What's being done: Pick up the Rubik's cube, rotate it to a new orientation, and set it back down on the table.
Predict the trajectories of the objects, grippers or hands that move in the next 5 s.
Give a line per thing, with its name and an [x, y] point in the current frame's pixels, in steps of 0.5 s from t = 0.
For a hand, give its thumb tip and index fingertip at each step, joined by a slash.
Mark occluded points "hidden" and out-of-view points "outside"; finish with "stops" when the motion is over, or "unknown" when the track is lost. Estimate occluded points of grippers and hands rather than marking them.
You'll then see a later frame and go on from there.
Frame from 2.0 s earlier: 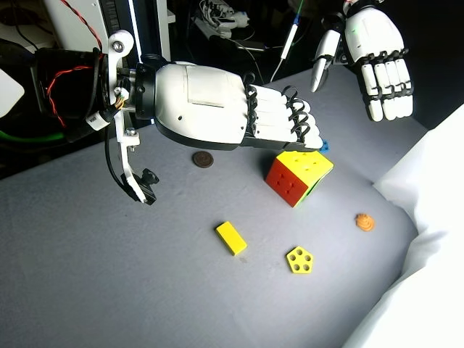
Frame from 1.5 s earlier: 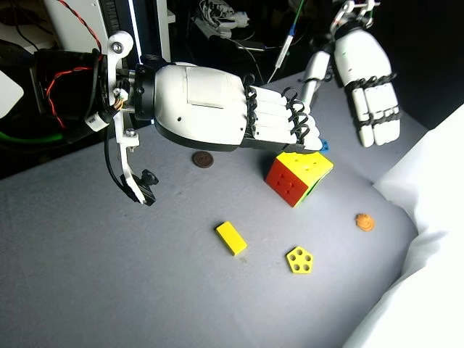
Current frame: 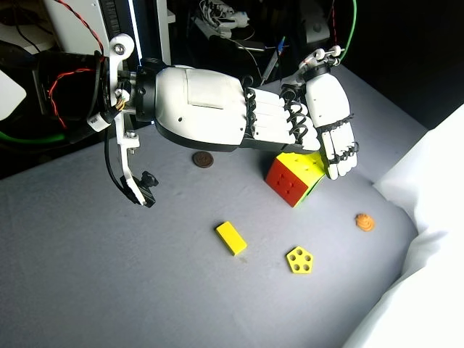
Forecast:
Rubik's cube: [299, 173] [299, 173] [299, 173] [299, 173] [299, 173] [297, 172] [293, 171] [289, 169] [290, 163] [290, 158] [291, 154]
left robot hand: [250, 125]/[308, 119] [250, 126]/[308, 120] [247, 130]/[305, 124] [241, 130]/[298, 121] [238, 129]/[293, 120] [237, 131]/[291, 123] [235, 134]/[287, 127] [233, 136]/[283, 132] [233, 135]/[285, 126] [233, 135]/[287, 120] [233, 136]/[286, 119]
right robot hand: [286, 134]/[333, 178] [286, 140]/[335, 185] [283, 142]/[332, 190] [283, 143]/[332, 192] [282, 144]/[333, 192] [281, 143]/[330, 190] [280, 143]/[324, 189] [279, 142]/[317, 187] [278, 135]/[318, 182] [277, 129]/[319, 178] [276, 125]/[321, 175]

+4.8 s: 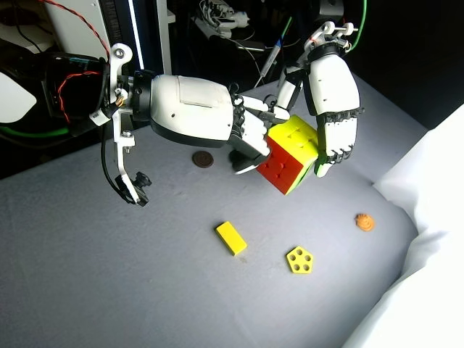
Rubik's cube: [291, 154] [290, 154] [290, 154] [292, 153] [295, 153] [298, 152] [300, 152] [301, 153] [302, 153] [300, 153] [293, 153]
left robot hand: [233, 134]/[288, 117] [231, 139]/[284, 123] [231, 141]/[282, 125] [228, 143]/[277, 128] [228, 146]/[274, 132] [232, 148]/[277, 137] [235, 151]/[280, 141] [235, 155]/[275, 147] [233, 161]/[272, 154] [231, 163]/[269, 157] [216, 157]/[257, 152]
right robot hand: [276, 125]/[320, 175] [276, 125]/[322, 175] [277, 125]/[323, 174] [276, 128]/[324, 174] [277, 131]/[327, 174] [279, 132]/[331, 173] [281, 134]/[335, 173] [281, 134]/[336, 173] [282, 134]/[337, 173] [280, 133]/[334, 173] [274, 132]/[324, 174]

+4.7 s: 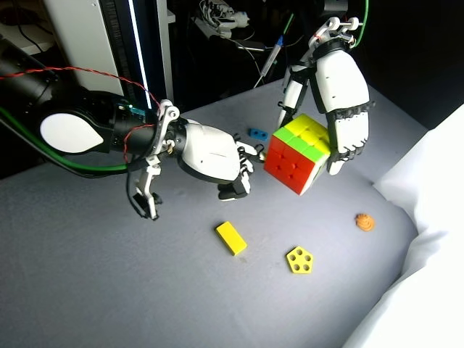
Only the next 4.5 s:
Rubik's cube: [299, 153] [289, 153] [281, 155] [277, 156] [276, 157] [276, 157] [275, 160] stops
left robot hand: [230, 162]/[268, 158] [207, 153]/[250, 147] [203, 150]/[246, 150] [212, 157]/[260, 168] [216, 155]/[263, 167] [218, 153]/[265, 164] [219, 151]/[266, 162] [219, 150]/[267, 162] stops
right robot hand: [279, 133]/[332, 173] [271, 131]/[319, 174] [265, 133]/[308, 175] [259, 136]/[300, 177] [258, 138]/[299, 178] [258, 138]/[299, 178] [253, 141]/[304, 181] [257, 140]/[317, 180] [270, 132]/[334, 170] [284, 116]/[352, 152]

